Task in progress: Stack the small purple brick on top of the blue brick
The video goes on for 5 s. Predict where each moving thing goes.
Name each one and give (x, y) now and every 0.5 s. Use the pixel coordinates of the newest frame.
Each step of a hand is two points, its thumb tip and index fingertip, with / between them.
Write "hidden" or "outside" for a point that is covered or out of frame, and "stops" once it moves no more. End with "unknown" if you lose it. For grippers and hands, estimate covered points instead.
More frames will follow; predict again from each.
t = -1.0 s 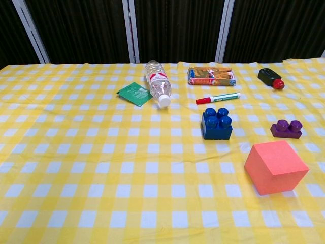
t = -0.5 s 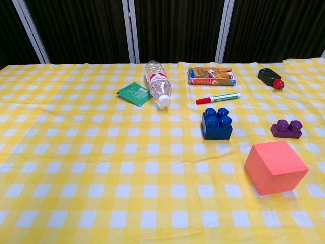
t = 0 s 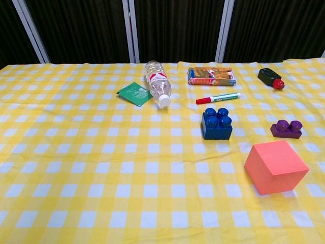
small purple brick: (286, 130) (286, 130) (286, 130) (286, 130) (286, 130) (286, 130) (287, 131) (287, 131) (285, 122) (273, 104) (240, 106)
right robot hand: outside (324, 112)/(320, 86) (308, 125)/(295, 100) (298, 132)/(283, 110) (291, 136)/(280, 118) (291, 136)/(281, 120) (290, 137)/(284, 124) (289, 137)/(286, 125) (287, 128)/(285, 116) (275, 109)/(273, 96) (241, 111)/(240, 99)

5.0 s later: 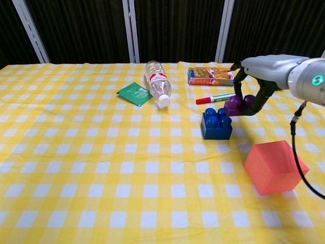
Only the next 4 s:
small purple brick: (240, 106) (216, 111) (217, 113) (220, 117) (221, 120) (221, 122) (221, 123) (219, 120) (219, 120)
right robot hand: (241, 111)/(240, 99) (217, 116)/(216, 104) (218, 118)/(216, 106) (222, 122)/(220, 110) (222, 126)/(220, 113) (222, 128)/(220, 114) (223, 129)/(219, 115) (222, 119)/(208, 94) (234, 102)/(215, 83)

